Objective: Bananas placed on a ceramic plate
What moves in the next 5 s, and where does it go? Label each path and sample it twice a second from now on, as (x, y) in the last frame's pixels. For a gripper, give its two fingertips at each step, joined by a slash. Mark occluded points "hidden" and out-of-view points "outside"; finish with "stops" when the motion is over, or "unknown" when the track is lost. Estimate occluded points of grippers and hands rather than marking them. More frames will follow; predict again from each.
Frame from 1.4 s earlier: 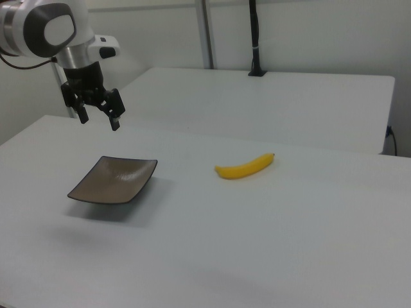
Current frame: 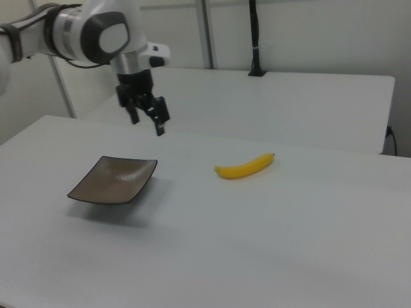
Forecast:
yellow banana: (246, 169) (246, 169) (246, 169) (246, 169) (246, 169) (245, 168) (244, 168) (244, 168) (243, 166) (222, 152) (187, 131)
gripper: (159, 133)/(137, 123) (210, 139)/(194, 125) (244, 149)/(231, 131) (256, 167)/(243, 149) (256, 171)/(243, 154) (253, 171)/(240, 154) (253, 171)/(241, 158) (251, 171)/(243, 162) (250, 170)/(245, 164) (245, 147)/(240, 142) (207, 124)/(201, 119)

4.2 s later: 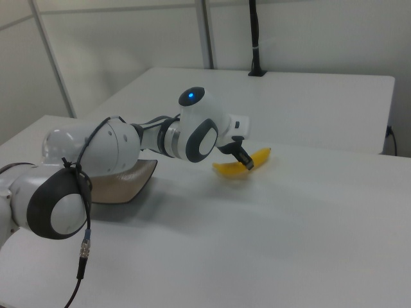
yellow banana: (243, 165) (208, 144) (173, 122) (124, 127) (119, 142) (121, 158) (119, 168) (117, 175) (117, 179) (116, 182) (116, 184)
gripper: (250, 167)/(245, 161) (234, 134)/(229, 129) (187, 121)/(180, 116) (140, 130)/(132, 126) (121, 149)/(113, 143) (135, 162)/(128, 155) (132, 171)/(125, 165) (127, 177)/(121, 171) (128, 182)/(114, 170) (130, 165)/(107, 149) (126, 144)/(98, 133)

